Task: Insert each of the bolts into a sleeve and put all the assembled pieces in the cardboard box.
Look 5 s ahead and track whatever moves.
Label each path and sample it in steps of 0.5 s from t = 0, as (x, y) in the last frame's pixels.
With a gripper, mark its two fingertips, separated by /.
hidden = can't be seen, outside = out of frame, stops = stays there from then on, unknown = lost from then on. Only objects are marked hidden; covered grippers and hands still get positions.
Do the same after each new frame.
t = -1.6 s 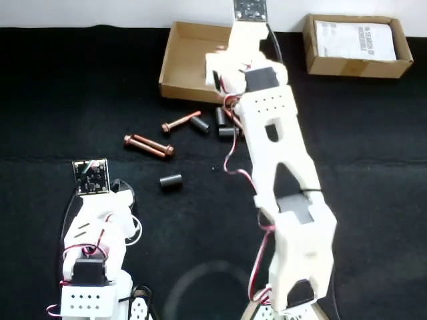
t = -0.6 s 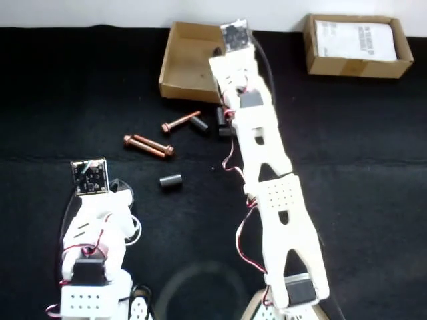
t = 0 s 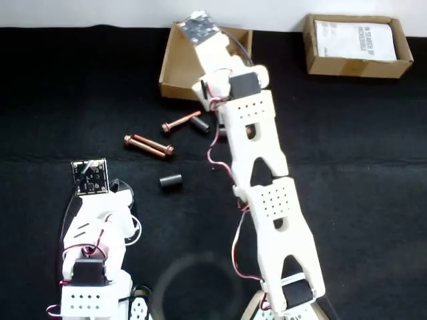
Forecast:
copper bolt: (238, 122) hidden hidden hidden hidden (233, 131) (233, 128) (226, 161) stops
black sleeve: (199, 124) (199, 124) (199, 124) (199, 124) (188, 132) (178, 139) (175, 141) stops
black sleeve: (221, 117) hidden hidden hidden hidden (193, 127) stops
left gripper: (113, 181)/(118, 179) (110, 182)/(114, 180) (106, 182)/(111, 180) (102, 182)/(107, 180) stops
right gripper: (217, 81)/(239, 70) (220, 101)/(236, 87) (223, 120)/(233, 103) (225, 140)/(230, 120) (225, 138)/(229, 121) (226, 134)/(230, 119) (226, 128)/(232, 112) (216, 155)/(222, 130) (216, 151)/(222, 129) (217, 147)/(222, 128) (219, 143)/(223, 129)

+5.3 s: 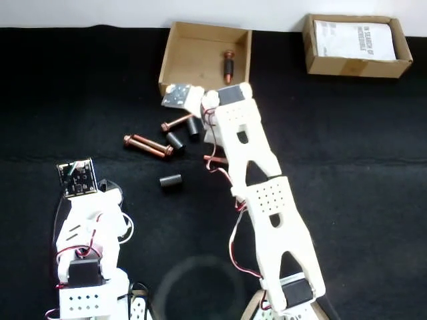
black sleeve: hidden hidden hidden hidden (316, 165) (303, 176) (303, 167) (299, 172) (296, 178) (293, 181) (295, 178)
left gripper: (99, 182)/(104, 180) (101, 182)/(105, 180) (102, 184)/(107, 182) (102, 188)/(106, 186) (94, 193)/(99, 191) (77, 179)/(84, 178) (80, 159)/(90, 159) (129, 162)/(140, 164) (178, 164)/(190, 169) (217, 164)/(230, 173) (220, 154)/(226, 173)
right gripper: (222, 138)/(225, 127) (230, 111)/(237, 101) (283, 98)/(298, 93) (322, 103)/(343, 101) (304, 161)/(328, 160) (292, 170)/(312, 171) (293, 160)/(310, 163) (290, 166)/(306, 169) (286, 172)/(302, 175) (284, 176)/(300, 179) (285, 172)/(301, 176)

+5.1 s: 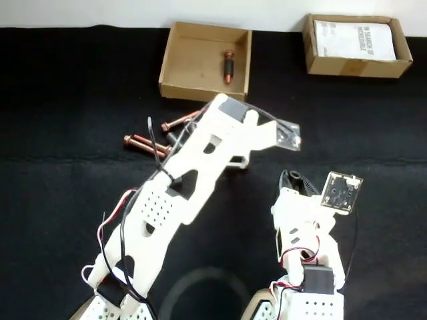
copper bolt: hidden hidden hidden (193, 69) (172, 70) (171, 129) (196, 135) (202, 123) (202, 129) (202, 138) (205, 160)
black sleeve: (295, 177) (294, 178) (285, 175) (265, 166) (248, 162) (246, 163) (221, 164) (206, 172) (204, 173) (204, 173) hidden
left gripper: (221, 152)/(225, 173) (228, 157)/(229, 168) (221, 131)/(224, 137) (198, 83)/(208, 87) (165, 61)/(182, 67) (164, 120)/(181, 127) (189, 127)/(205, 135) (195, 112)/(211, 122) (195, 121)/(209, 128) (193, 131)/(209, 137) (197, 153)/(212, 162)
right gripper: (286, 171)/(302, 175) (285, 172)/(302, 176) (276, 169)/(292, 172) (255, 161)/(271, 161) (238, 159)/(256, 158) (236, 159)/(254, 158) (211, 168)/(226, 159) (197, 179)/(211, 165) stops

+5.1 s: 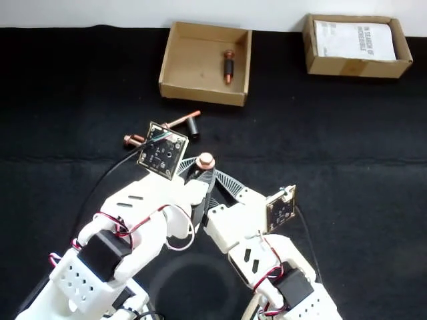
copper bolt: (206, 164) (210, 168) (223, 154) (236, 139) (236, 107) (225, 67) (228, 57) hidden hidden (204, 73) (204, 73)
black sleeve: hidden (207, 173) (221, 158) (235, 144) (236, 111) (225, 68) (228, 55) hidden hidden (201, 69) (201, 69)
left gripper: (198, 157)/(213, 167) (192, 168)/(231, 186) (155, 180)/(196, 191) (118, 192)/(161, 196) (93, 201)/(136, 199) (87, 202)/(126, 194) (78, 199)/(115, 187) (65, 200)/(98, 183) (65, 201)/(99, 185) (65, 201)/(99, 185) (62, 193)/(94, 177)
right gripper: (197, 181)/(211, 168) (199, 177)/(214, 164) (212, 157)/(228, 147) (224, 136)/(242, 129) (224, 101)/(243, 95) (214, 62)/(233, 56) (217, 55)/(232, 51) (209, 69)/(220, 61) (202, 63)/(220, 35) (215, 79)/(237, 64) (177, 113)/(197, 96)

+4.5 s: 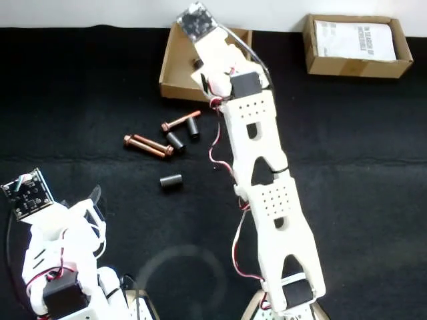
black sleeve: (171, 181) (171, 181) (171, 181) hidden hidden hidden hidden hidden (185, 77) (207, 39) (225, 75)
left gripper: (65, 201)/(99, 185) (62, 193)/(94, 177) (57, 188)/(87, 172) (58, 185)/(90, 166) (34, 181)/(66, 157) (23, 180)/(52, 154) (28, 191)/(58, 167) (37, 204)/(66, 183) (85, 191)/(118, 169) (100, 180)/(129, 150) (116, 161)/(149, 134)
right gripper: (215, 79)/(237, 64) (177, 113)/(197, 96) (153, 144)/(171, 127) (167, 177)/(171, 155) (174, 188)/(171, 165) (174, 187)/(171, 173) (170, 170)/(168, 158) (165, 150)/(165, 137) (181, 85)/(194, 75) (196, 50)/(218, 40) (211, 83)/(237, 69)

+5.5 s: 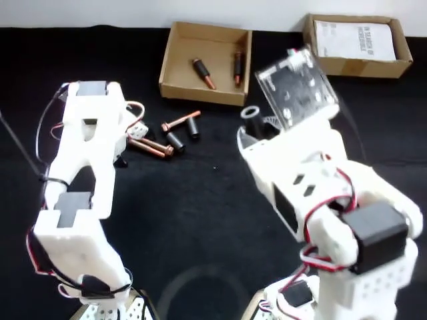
black sleeve: (254, 123) (256, 155) (261, 151) (263, 150) (262, 152) (268, 150) (270, 148) (269, 148) (267, 149) (264, 151) (262, 142)
copper bolt: (143, 147) (143, 147) (143, 147) (142, 149) (140, 153) (129, 163) (135, 165) (139, 170) (137, 170) (141, 151) (141, 160)
left gripper: (125, 166)/(153, 139) (127, 162)/(144, 147) (126, 157)/(146, 139) (123, 156)/(144, 139) (120, 157)/(140, 145) (113, 160)/(123, 155) (119, 163)/(129, 156) (124, 171)/(143, 161) (129, 165)/(138, 162) (135, 143)/(144, 141) (137, 151)/(146, 151)
right gripper: (241, 131)/(264, 120) (245, 160)/(266, 150) (250, 156)/(271, 147) (251, 155)/(273, 147) (251, 157)/(272, 148) (258, 156)/(278, 149) (258, 154)/(280, 147) (258, 154)/(279, 147) (257, 155)/(277, 149) (254, 157)/(272, 151) (251, 143)/(269, 144)

